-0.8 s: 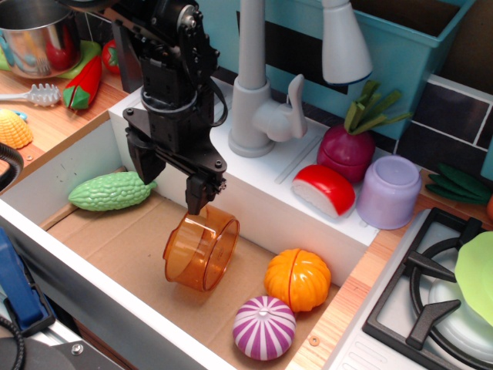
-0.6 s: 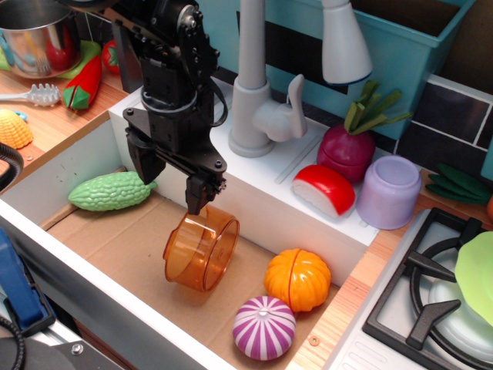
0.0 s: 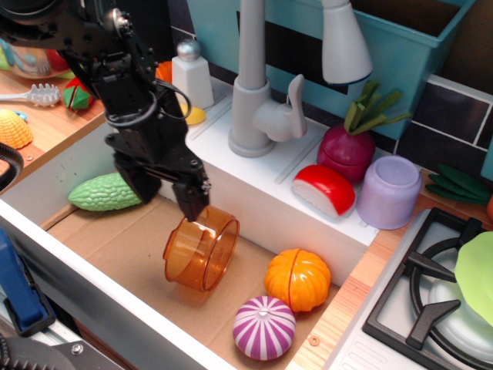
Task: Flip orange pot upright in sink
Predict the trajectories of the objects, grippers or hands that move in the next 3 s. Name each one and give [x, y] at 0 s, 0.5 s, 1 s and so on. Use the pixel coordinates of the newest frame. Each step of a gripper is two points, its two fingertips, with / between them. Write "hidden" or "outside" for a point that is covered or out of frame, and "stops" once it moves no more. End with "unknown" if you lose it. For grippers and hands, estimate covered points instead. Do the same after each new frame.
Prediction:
transparent orange pot: [201, 247] [201, 247] [201, 247] [205, 245] [222, 244] [206, 250] [187, 238]
black robot gripper: [146, 202]/[191, 221] [161, 210]/[205, 220] [176, 213]/[219, 219] [189, 224]/[232, 228] [213, 230]/[226, 232] [204, 230]/[216, 235] [200, 224]/[210, 231]

